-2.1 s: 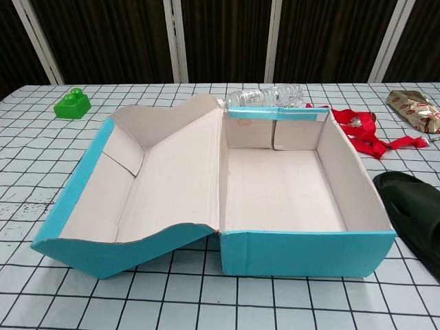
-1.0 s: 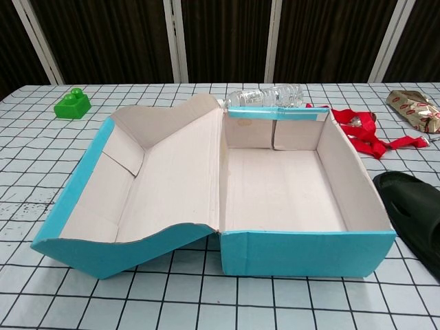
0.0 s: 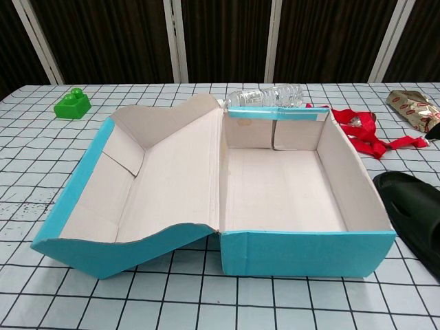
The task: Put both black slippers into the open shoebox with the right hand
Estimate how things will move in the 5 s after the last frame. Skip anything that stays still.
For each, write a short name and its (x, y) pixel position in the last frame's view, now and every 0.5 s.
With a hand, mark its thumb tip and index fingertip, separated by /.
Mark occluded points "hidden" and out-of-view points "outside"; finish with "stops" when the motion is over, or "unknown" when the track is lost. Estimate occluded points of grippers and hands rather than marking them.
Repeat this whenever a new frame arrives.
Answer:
black slipper: (426, 227) (426, 227) (426, 227) (426, 227) (426, 227) (428, 224) (429, 204) (429, 175) (398, 126) (345, 97) (287, 93)
right robot hand: (439, 189)/(425, 137) (439, 206)/(425, 156) (439, 223)/(432, 170) (439, 230)/(423, 179) (439, 227)/(420, 185) (439, 223)/(424, 185) (439, 200)/(427, 163) (439, 167)/(431, 130) (420, 111)/(400, 69) (366, 75)/(354, 34) (307, 74)/(307, 36)

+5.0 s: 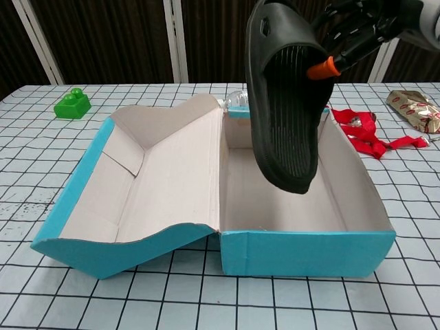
turquoise shoebox: (219, 191) (219, 191) (217, 199) (217, 199) (217, 201) (216, 206) (216, 209) (216, 216) stops
black slipper: (287, 93) (281, 127) (267, 155) (270, 170) (267, 181) (264, 193) (262, 202) (261, 211) (261, 211) (263, 211) (270, 214)
right robot hand: (307, 74)/(307, 36) (300, 110)/(300, 74) (287, 137)/(286, 98) (288, 153)/(285, 114) (283, 166)/(281, 129) (280, 182)/(277, 143) (277, 194)/(274, 155) (274, 205)/(270, 164) (275, 205)/(268, 162) (279, 207)/(266, 154) (282, 202)/(267, 149)

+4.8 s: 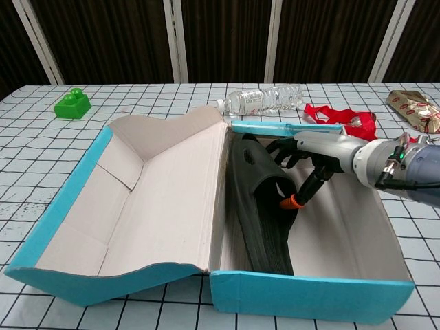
black slipper: (263, 211) (280, 219) (291, 221) stops
right robot hand: (280, 204)/(265, 152) (286, 199)/(269, 144) (296, 191)/(276, 136) (315, 133)/(296, 77) (391, 86)/(371, 27) outside outside outside outside outside outside

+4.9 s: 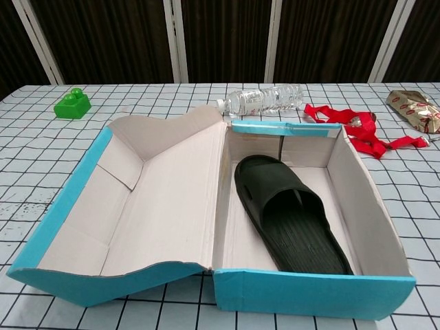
black slipper: hidden hidden hidden hidden (439, 113) (422, 104) (383, 111) (366, 128) (354, 153) (339, 172) (333, 186)
right robot hand: outside outside outside outside outside (439, 107)/(395, 33) (411, 92)/(368, 45) (387, 94)/(352, 68) (365, 128)/(345, 99) (347, 155)/(335, 121) (338, 171)/(328, 134)

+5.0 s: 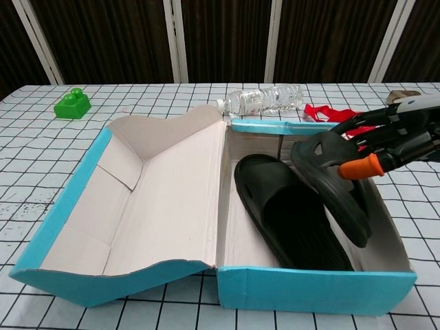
turquoise shoebox: (217, 214) (219, 215) (219, 217) (221, 219) (220, 224) (215, 232) (212, 232) stops
black slipper: (291, 219) (291, 219) (290, 221) (290, 221) (289, 227) (288, 235) (280, 237) stops
black slipper: (333, 186) (332, 202) (333, 212) (335, 216) (336, 222) (335, 232) (328, 230) (327, 228) (325, 226) stops
right robot hand: (338, 171)/(328, 134) (336, 200)/(322, 148) (337, 230)/(323, 164) (340, 254)/(329, 179) (342, 272)/(330, 192) (342, 281)/(326, 199) (341, 268)/(325, 189) (350, 273)/(321, 180) (361, 265)/(318, 171) (366, 234)/(322, 146) (341, 190)/(313, 155)

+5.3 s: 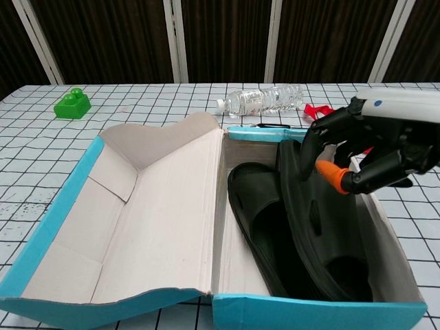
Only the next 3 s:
black slipper: (324, 225) (326, 228) (325, 232) (327, 234) (331, 230) stops
right robot hand: (316, 163)/(302, 179) (305, 195)/(293, 202) (296, 219)/(286, 223) (295, 228)/(285, 235) (300, 188)/(287, 201) (340, 135)/(316, 148) outside

